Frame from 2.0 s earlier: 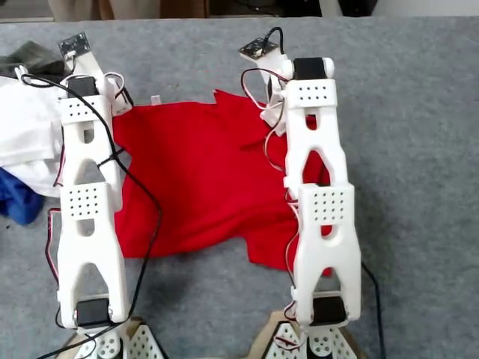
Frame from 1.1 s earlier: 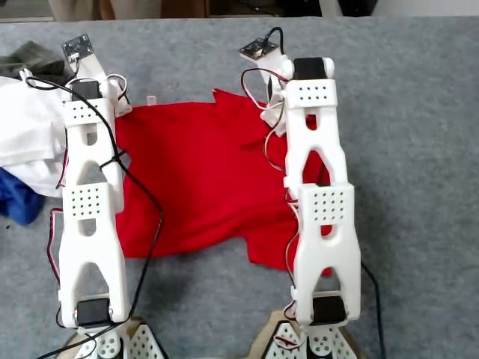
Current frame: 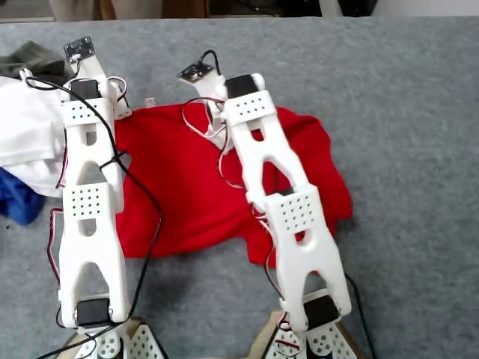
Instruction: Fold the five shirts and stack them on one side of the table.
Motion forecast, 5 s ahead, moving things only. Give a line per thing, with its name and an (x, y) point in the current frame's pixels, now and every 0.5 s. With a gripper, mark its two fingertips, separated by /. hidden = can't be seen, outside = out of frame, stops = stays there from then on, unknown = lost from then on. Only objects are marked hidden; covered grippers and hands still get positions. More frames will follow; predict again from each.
red shirt: (232, 182) (232, 182) (232, 182) (232, 181) (234, 168) (238, 136) (247, 125) (254, 120) (254, 135) (254, 150) (254, 160)
left gripper: (120, 131)/(117, 132) (120, 131)/(117, 132) (120, 131)/(117, 132) (120, 129)/(117, 131) (120, 112)/(117, 113) (120, 67)/(116, 68) (126, 71)/(123, 73) (133, 79)/(129, 81) (140, 102)/(136, 104) (147, 125)/(143, 126) (152, 150)/(148, 151)
right gripper: (250, 140)/(239, 151) (262, 138)/(250, 152) (263, 145)/(252, 157) (267, 143)/(263, 147) (313, 92)/(309, 95) (346, 48)/(342, 52) (352, 46)/(348, 50) (358, 51)/(353, 55) (362, 84)/(358, 87) (366, 116)/(362, 120) (366, 156)/(362, 160)

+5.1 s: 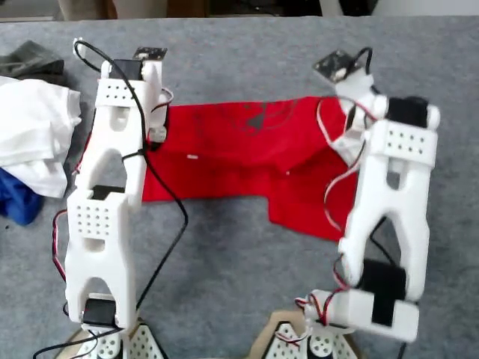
left gripper: (153, 156)/(149, 156) (152, 169)/(148, 170) (151, 174)/(147, 174) (160, 177)/(150, 177) (169, 180)/(152, 179) (168, 173)/(152, 172) (161, 158)/(148, 158) (153, 144)/(145, 143) (144, 138)/(139, 138) (159, 136)/(150, 136) (165, 164)/(155, 163)
right gripper: (364, 166)/(360, 170) (360, 203)/(356, 207) (364, 216)/(359, 220) (368, 221)/(359, 227) (372, 225)/(359, 235) (366, 208)/(353, 218) (353, 177)/(341, 184) (339, 145)/(330, 150) (342, 130)/(337, 134) (362, 118)/(356, 121) (358, 123)/(352, 126)

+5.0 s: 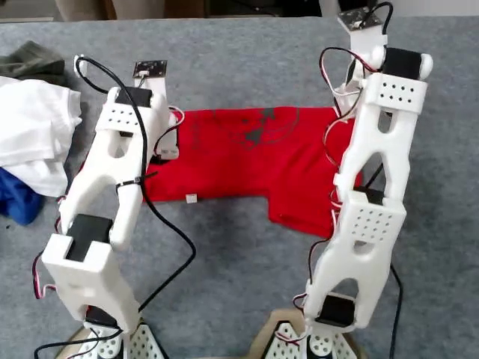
left gripper: (165, 164)/(155, 163) (162, 172)/(152, 171) (157, 182)/(148, 180) (150, 193)/(143, 191) (155, 156)/(148, 155) (154, 141)/(147, 141) (151, 131)/(145, 131) (151, 121)/(141, 122) (145, 131)/(130, 134) (138, 157)/(124, 161) (132, 184)/(123, 190)
right gripper: (358, 123)/(352, 126) (355, 124)/(349, 127) (346, 129)/(340, 132) (333, 135)/(327, 138) (334, 140)/(328, 144) (343, 136)/(338, 140) (355, 129)/(350, 133) (356, 169)/(351, 174) (345, 217)/(340, 223) (332, 236)/(327, 244) (323, 236)/(316, 248)

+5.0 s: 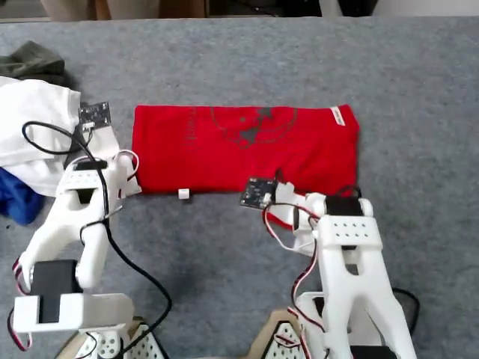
red shirt: (249, 161) (249, 161) (249, 161) (248, 158) (247, 154) (246, 149) (245, 145) stops
left gripper: (132, 184)/(123, 190) (132, 184)/(123, 190) (132, 184)/(123, 190) (132, 184)/(123, 190) (133, 184)/(123, 190) (134, 184)/(124, 190) (134, 184)/(124, 190) (134, 184)/(124, 190) (134, 183)/(124, 189) (134, 155)/(117, 161) (145, 138)/(123, 145)
right gripper: (323, 236)/(316, 248) (321, 226)/(312, 242) (319, 222)/(311, 237) (314, 219)/(311, 225) (314, 189)/(312, 194) (316, 153)/(314, 159) (319, 125)/(316, 131) (325, 130)/(320, 137) (331, 134)/(323, 143) (348, 123)/(338, 132) (372, 107)/(361, 115)

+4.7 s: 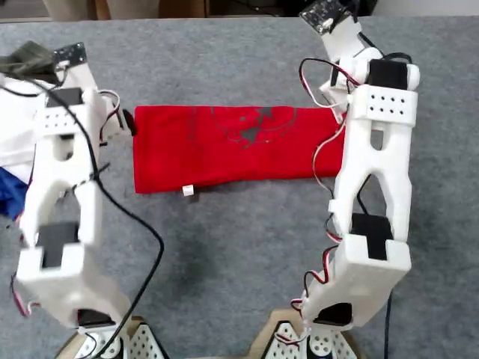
red shirt: (245, 145) (245, 145) (243, 145) (241, 146) (222, 144) (224, 143) (245, 143) (255, 143) (258, 143) stops
left gripper: (135, 135)/(112, 143) (153, 139)/(131, 146) (149, 144)/(134, 148) (145, 150)/(138, 151) (123, 141)/(118, 142) (160, 126)/(156, 127) (223, 123)/(219, 123) (257, 130)/(252, 130) (281, 140)/(275, 140) (278, 132)/(269, 132) (220, 109)/(208, 113)
right gripper: (358, 114)/(347, 123) (382, 102)/(370, 110) (384, 103)/(372, 110) (385, 103)/(373, 111) (403, 102)/(391, 108) (429, 104)/(416, 109) (442, 106)/(429, 110) (445, 106)/(432, 111) (445, 106)/(432, 111) (437, 105)/(425, 110) (387, 106)/(375, 112)

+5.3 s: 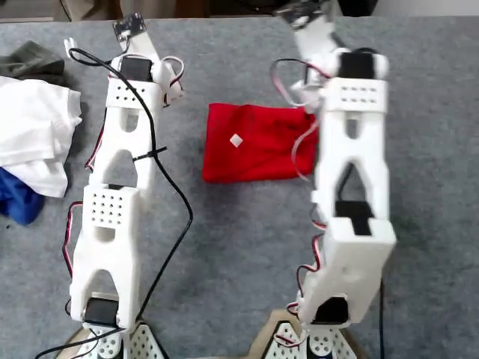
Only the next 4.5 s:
left gripper: (171, 109)/(160, 115) (161, 118)/(151, 124) stops
right gripper: (327, 109)/(316, 117) (320, 117)/(310, 124) (310, 122)/(303, 127) (300, 119)/(292, 126) (305, 128)/(298, 134) (312, 141)/(307, 146) (321, 144)/(315, 150) (298, 129)/(289, 137) (288, 137)/(281, 143) (291, 154)/(286, 159)

